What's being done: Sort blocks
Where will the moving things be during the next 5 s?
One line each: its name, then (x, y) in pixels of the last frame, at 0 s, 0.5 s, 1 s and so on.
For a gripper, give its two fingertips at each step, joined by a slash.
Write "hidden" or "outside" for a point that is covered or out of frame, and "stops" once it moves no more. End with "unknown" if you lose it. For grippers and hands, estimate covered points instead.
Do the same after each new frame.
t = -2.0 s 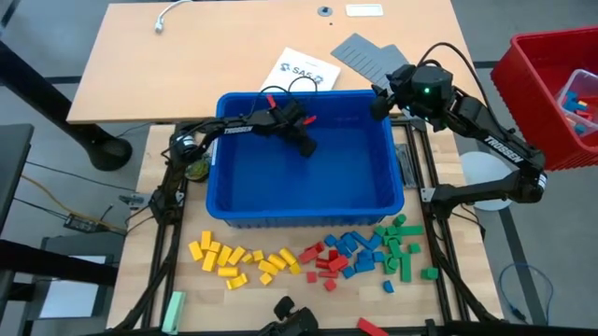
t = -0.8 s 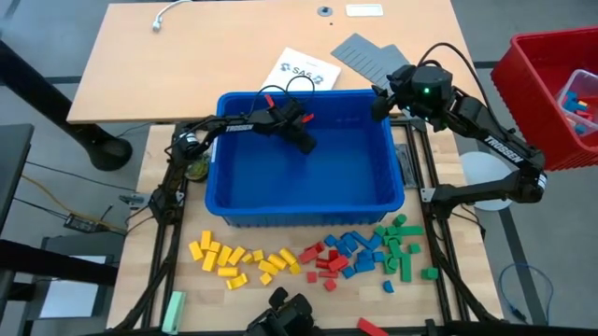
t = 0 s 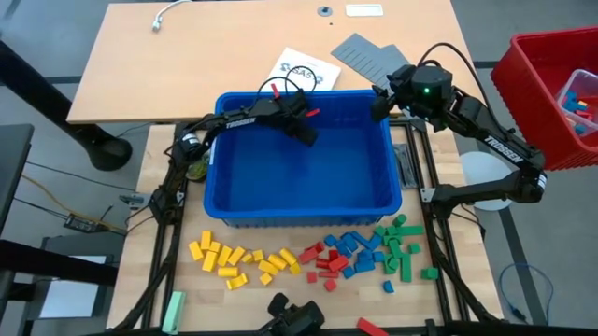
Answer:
blue plastic bin: (303, 156) (303, 157) (306, 157) (310, 156) (315, 156) (316, 156) (316, 156) (316, 156) (322, 155) (329, 154) (333, 154)
small red cube: hidden hidden hidden hidden (319, 133) (319, 133) (319, 133) (319, 133) (324, 129) (329, 125) (333, 122)
robot's left gripper: (298, 133)/(305, 136) (295, 130)/(304, 134) (297, 129)/(310, 132) (312, 136)/(321, 139) (316, 114)/(325, 120) (300, 87)/(308, 96) (283, 87)/(288, 97) (284, 96)/(288, 106) (292, 94)/(295, 102) (298, 89)/(301, 97) (298, 89)/(302, 97)
robot's right gripper: (374, 86)/(387, 77) (369, 73)/(382, 63) (373, 67)/(387, 60) (375, 67)/(389, 59) (374, 69)/(388, 62) (369, 77)/(381, 69) (362, 90)/(373, 81) (360, 93)/(371, 84) (354, 94)/(364, 86) (339, 121)/(344, 112) (332, 137)/(340, 129)

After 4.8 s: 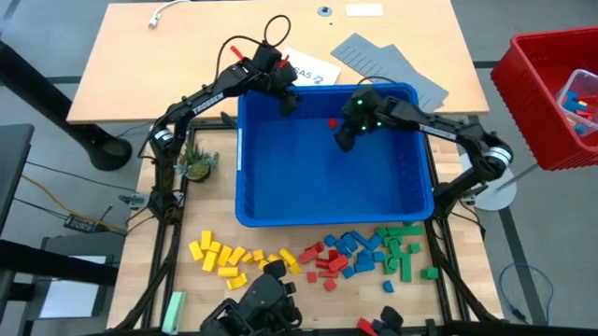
small red cube: (333, 122) (333, 122) (334, 124) (335, 126) (334, 126) (334, 127) (330, 136) (326, 147) (325, 149) stops
robot's right gripper: (335, 135)/(342, 127) (331, 130)/(340, 125) (332, 124)/(342, 119) (334, 127)/(345, 122) (331, 127)/(340, 122) (331, 128)/(337, 125) (328, 136)/(331, 131) (327, 147)/(329, 142) (325, 154)/(324, 140) (326, 155)/(324, 143) (328, 155)/(326, 149)

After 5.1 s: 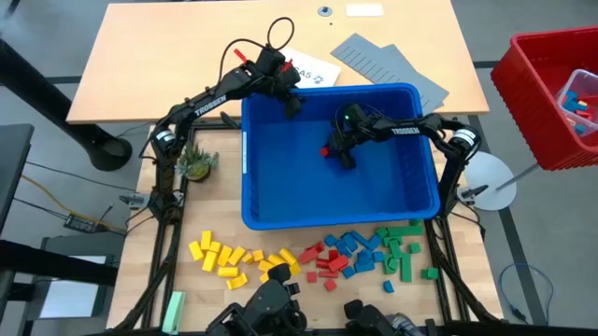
small red cube: (324, 151) (326, 140) (338, 130) (353, 189) hidden hidden hidden (300, 272) (299, 278) (298, 284) (298, 284)
long green block: (406, 267) (406, 267) (415, 275) stops
small green cube: (380, 231) (380, 231) (384, 251) (384, 251) hidden hidden hidden hidden hidden hidden hidden
green rectangular block: (394, 248) (394, 248) (405, 272) stops
robot's left gripper: (302, 91)/(305, 99) (302, 86)/(307, 97) (304, 66)/(312, 81) (296, 99)/(301, 118) (288, 171)/(292, 193) (283, 202)/(286, 225) (286, 214)/(290, 234) (286, 212)/(290, 233) (286, 211)/(290, 232) (276, 192)/(283, 211) (236, 139)/(250, 152)
robot's right gripper: (328, 155)/(326, 149) (327, 143)/(327, 136) (338, 134)/(339, 126) (355, 188)/(352, 180) (351, 278)/(348, 268) (335, 287)/(334, 278) (323, 270)/(324, 259) (325, 264)/(328, 247) (335, 257)/(337, 239) (358, 233)/(359, 217) (393, 143)/(404, 135)

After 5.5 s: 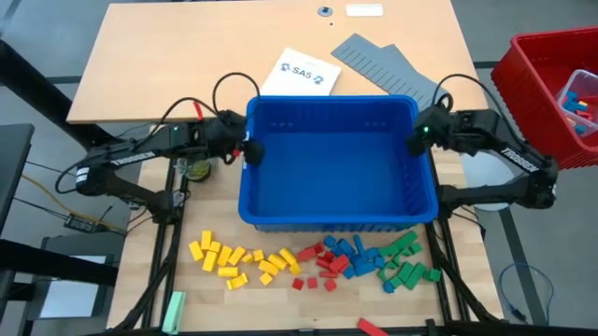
blue plastic bin: (335, 163) (335, 163) (335, 162) (334, 160) (333, 144) (325, 133) (322, 127) (319, 123) (317, 118) (316, 120) (314, 123)
robot's left gripper: (245, 134)/(258, 142) (246, 134)/(259, 140) (242, 134)/(255, 139) (250, 141)/(260, 144) (249, 133)/(256, 134) (239, 113)/(246, 115) (230, 104)/(237, 106) (231, 98)/(238, 99) (233, 94)/(244, 97) (225, 92)/(237, 99) (244, 89)/(251, 98)
robot's right gripper: (423, 132)/(435, 126) (417, 131)/(432, 125) (413, 143)/(426, 138) (409, 148)/(418, 144) (408, 134)/(415, 132) (402, 121)/(408, 119) (389, 111)/(394, 110) (386, 101)/(391, 101) (386, 97)/(397, 95) (390, 91)/(401, 88) (380, 91)/(388, 85)

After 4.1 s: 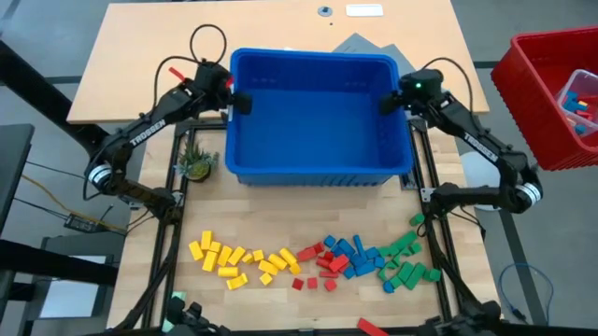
robot's left gripper: (233, 92)/(245, 96) (223, 94)/(235, 102) (246, 91)/(252, 100) (257, 140)/(257, 143) (245, 159)/(245, 160) (248, 179)/(248, 180) (240, 183)/(240, 185) (232, 184)/(232, 185) (233, 188)/(233, 189) (235, 194)/(235, 196) (235, 195)/(235, 196)
robot's right gripper: (388, 93)/(400, 90) (390, 92)/(401, 89) (379, 92)/(386, 85) (385, 130)/(385, 129) (391, 146)/(391, 146) (392, 161)/(392, 161) (393, 169)/(393, 169) (384, 175)/(384, 175) (389, 175)/(389, 175) (384, 186)/(384, 186) (379, 177)/(379, 177)

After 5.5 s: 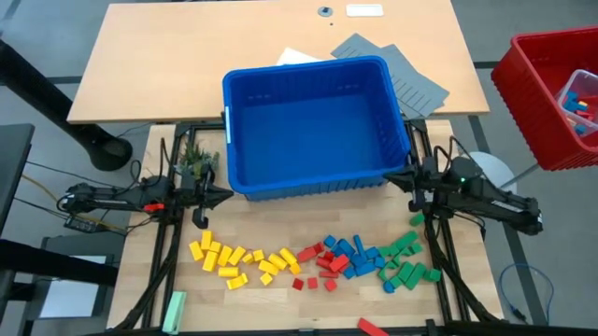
blue plastic bin: (314, 128) (315, 132) (311, 130) (301, 128) stops
robot's right gripper: (383, 173)/(383, 173) (391, 160)/(391, 159) (385, 171)/(385, 171) (376, 178)/(376, 178) (372, 182)/(372, 182) stops

